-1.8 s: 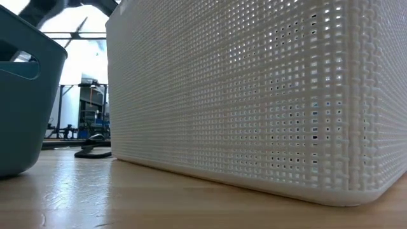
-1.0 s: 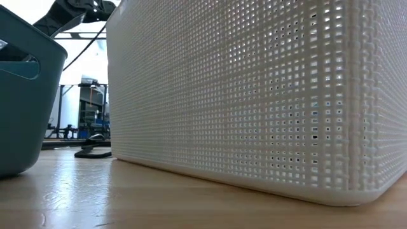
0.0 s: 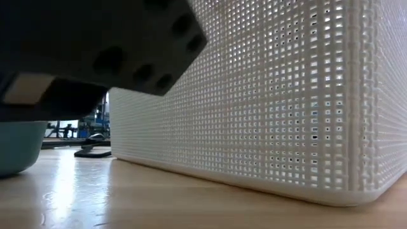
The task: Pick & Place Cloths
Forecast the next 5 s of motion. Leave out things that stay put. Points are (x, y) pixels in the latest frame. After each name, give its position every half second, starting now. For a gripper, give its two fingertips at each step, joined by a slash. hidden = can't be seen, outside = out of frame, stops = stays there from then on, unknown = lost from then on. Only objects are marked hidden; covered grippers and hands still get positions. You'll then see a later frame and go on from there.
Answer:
left gripper: (0, 116)/(0, 95) (0, 166)/(0, 148) outside outside outside outside outside outside outside outside outside

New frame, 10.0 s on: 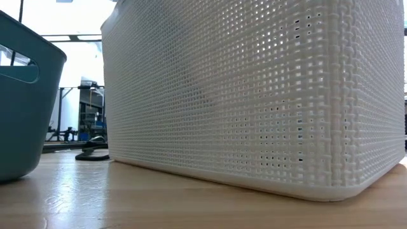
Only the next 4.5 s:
teal plastic basket: (19, 95) (19, 95) (19, 95) (22, 95) (27, 91) (26, 90) (31, 95) (36, 97) stops

